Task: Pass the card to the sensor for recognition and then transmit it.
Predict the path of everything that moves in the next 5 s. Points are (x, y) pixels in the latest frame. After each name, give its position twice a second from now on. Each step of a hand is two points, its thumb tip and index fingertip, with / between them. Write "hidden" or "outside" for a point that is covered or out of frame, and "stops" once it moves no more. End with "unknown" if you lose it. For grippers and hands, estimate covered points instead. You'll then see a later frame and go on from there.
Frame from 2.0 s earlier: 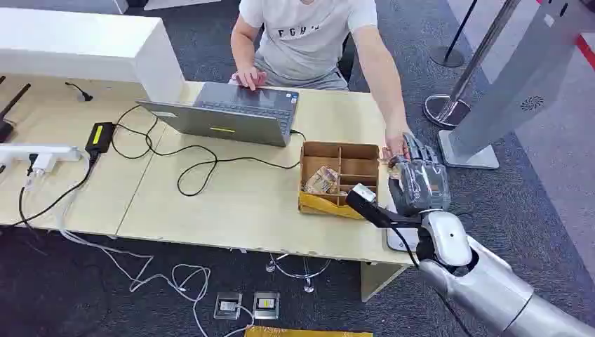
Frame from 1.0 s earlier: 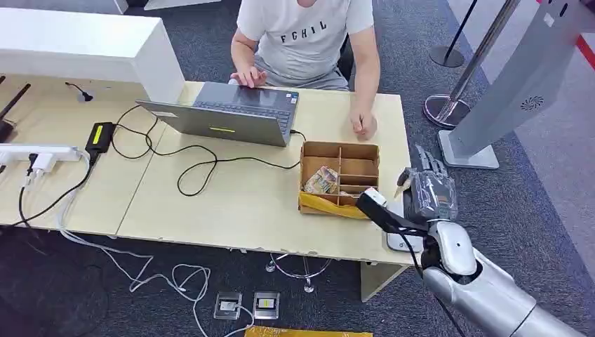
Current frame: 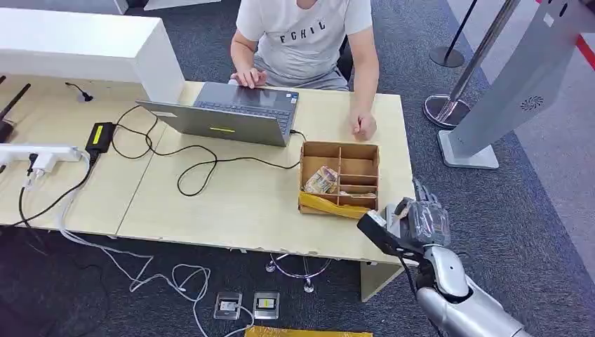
tan printed card: (405, 211) (410, 213) (421, 208) (415, 211) (422, 215) (417, 208) (410, 198) (398, 181) (381, 155) (369, 137) (357, 118)
robot hand: (406, 214)/(398, 210) (412, 217)/(404, 211) (422, 212)/(418, 203) (416, 214)/(410, 207) (423, 219)/(417, 212) (418, 212)/(411, 204) (412, 202)/(403, 194) (400, 187)/(391, 177) (384, 165)/(376, 154) (375, 172)/(376, 146) (365, 179)/(376, 137)
human hand on the right: (354, 130)/(360, 133) (354, 131)/(360, 134) (354, 131)/(360, 134) (353, 131)/(359, 134) (354, 131)/(360, 134) (354, 131)/(359, 134) (354, 131)/(359, 134) (351, 122)/(354, 131) (345, 102)/(345, 125) (345, 102)/(345, 120) (346, 102)/(345, 115)

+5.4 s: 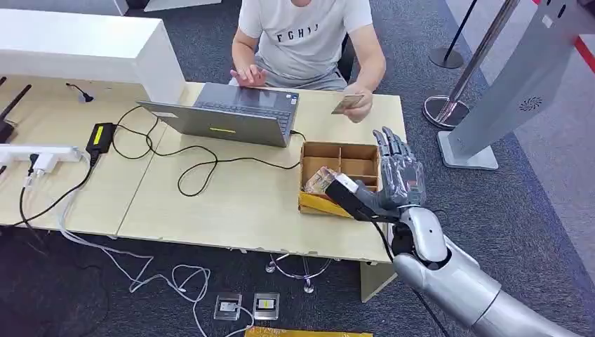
tan printed card: (348, 104) (341, 109) (335, 115) (334, 119) stops
robot hand: (358, 183)/(376, 131) (353, 197)/(365, 147) (348, 211)/(354, 164) (343, 215)/(343, 172) (336, 215)/(344, 168) (340, 212)/(351, 169) (344, 213)/(357, 168) (348, 213)/(360, 170) (350, 211)/(360, 176) (353, 209)/(359, 182) (358, 207)/(363, 181)
human hand on the right: (346, 102)/(345, 111) (334, 106)/(338, 116) (322, 109)/(330, 122) (313, 106)/(327, 124) (303, 13)/(304, 7) (301, 8)/(307, 1) (307, 11)/(315, 2) (311, 12)/(320, 2) stops

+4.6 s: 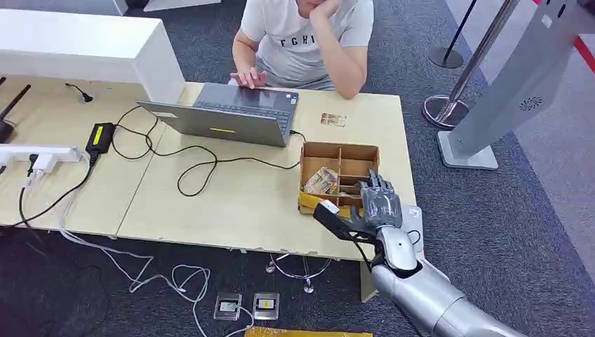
tan printed card: (357, 195) (357, 195) (357, 194) (355, 192) (354, 190) (349, 179) (344, 169) (341, 166) (345, 165) (347, 155) (322, 104)
robot hand: (353, 209)/(359, 183) (359, 207)/(364, 181) (361, 205)/(367, 182) (366, 197)/(367, 186) (365, 195)/(366, 184) (359, 181)/(357, 171) (353, 168)/(348, 158) (350, 164)/(345, 155) (353, 162)/(349, 155) (356, 154)/(352, 146) (346, 165)/(360, 120)
human hand on the right: (311, 13)/(323, 3) (311, 13)/(323, 3) (311, 13)/(323, 3) (311, 13)/(322, 3) (313, 15)/(323, 5) (321, 25)/(332, 18) (329, 34)/(341, 31) (337, 104)/(340, 119) (332, 136)/(317, 155) (342, 141)/(326, 141) (325, 97)/(317, 106)

